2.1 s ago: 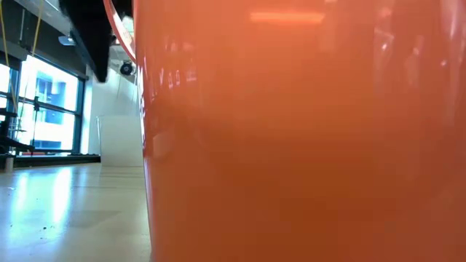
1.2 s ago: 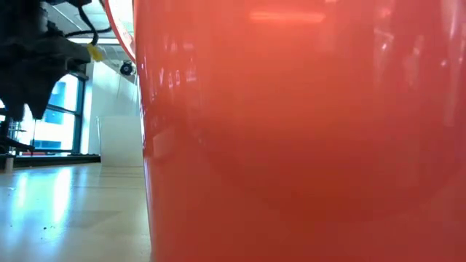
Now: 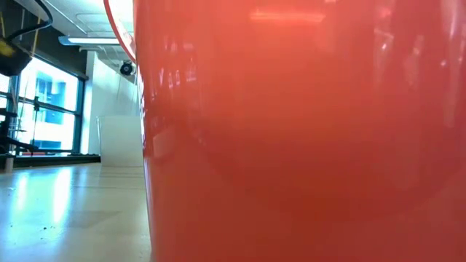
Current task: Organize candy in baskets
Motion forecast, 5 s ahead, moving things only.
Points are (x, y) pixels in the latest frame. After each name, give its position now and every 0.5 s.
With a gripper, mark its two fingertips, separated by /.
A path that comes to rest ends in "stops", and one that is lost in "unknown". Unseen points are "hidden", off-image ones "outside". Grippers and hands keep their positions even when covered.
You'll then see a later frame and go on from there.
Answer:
brown candy packet: hidden hidden hidden hidden hidden hidden hidden (2, 164) (27, 133) hidden hidden
robot's left gripper: outside outside outside outside outside outside outside outside (15, 135)/(13, 136) (93, 84)/(92, 83) (205, 16)/(206, 13)

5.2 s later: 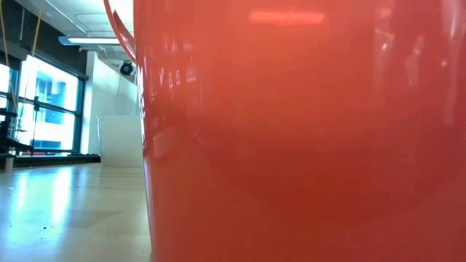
robot's left gripper: (217, 13)/(218, 7) outside outside outside (228, 14)/outside (225, 70)/(229, 66) (210, 122)/(212, 120) (206, 140)/(212, 138) (206, 153)/(213, 150) (208, 162)/(215, 160) (207, 166)/(214, 164)

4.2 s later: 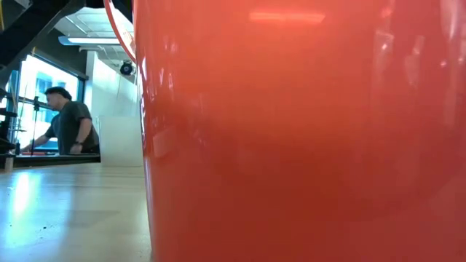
robot's left gripper: (208, 158)/(215, 155) (207, 166)/(215, 163) (202, 167)/(208, 166) (198, 160)/(198, 160) (192, 123)/(192, 123) (149, 99)/(149, 99) (137, 105)/(142, 106) (180, 99)/(184, 98) (192, 124)/(196, 122) (206, 139)/(212, 136) (210, 139)/(214, 139)

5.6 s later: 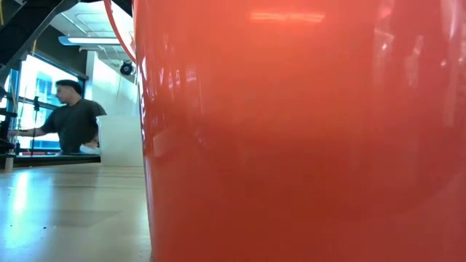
robot's left gripper: (218, 135)/(224, 134) (210, 144)/(216, 143) (216, 146)/(220, 144) (213, 147)/(217, 145) (216, 152)/(220, 152) (216, 160)/(221, 158) (209, 162)/(213, 161) (208, 165)/(212, 165) (208, 166)/(208, 165) (201, 144)/(201, 144) (186, 90)/(186, 90)

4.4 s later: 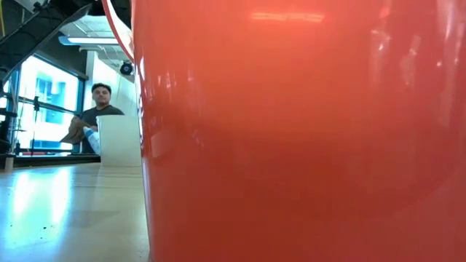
robot's left gripper: (202, 150)/(202, 150) (191, 102)/(191, 102) (149, 80)/(149, 79) (133, 102)/(138, 102) (138, 103)/(144, 101) (193, 110)/(197, 107) (217, 123)/(218, 122) (221, 127)/(221, 126) (242, 106)/(243, 106) (244, 115)/(244, 115) (228, 121)/(230, 121)

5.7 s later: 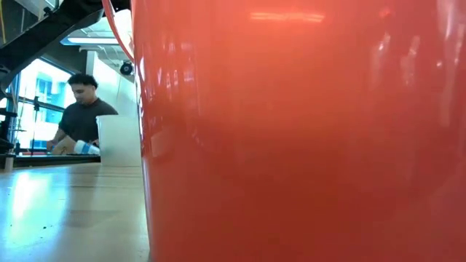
orange pumpkin bucket: (304, 127) (304, 127) (304, 127) (323, 127) (375, 124) (426, 120) (436, 120) (444, 120) (440, 120) (419, 122) (398, 123)
orange and white candy packet: hidden hidden hidden hidden hidden (236, 163) (236, 163) (236, 163) (236, 161) (237, 152) (239, 144)
robot's left gripper: (234, 117)/(234, 118) (244, 115)/(244, 116) (244, 119)/(245, 119) (237, 116)/(238, 115) (238, 138)/(238, 138) (240, 136)/(240, 137) (239, 149)/(240, 150) (242, 156)/(243, 157) (239, 163)/(239, 163) (239, 163)/(239, 163) (236, 156)/(236, 156)

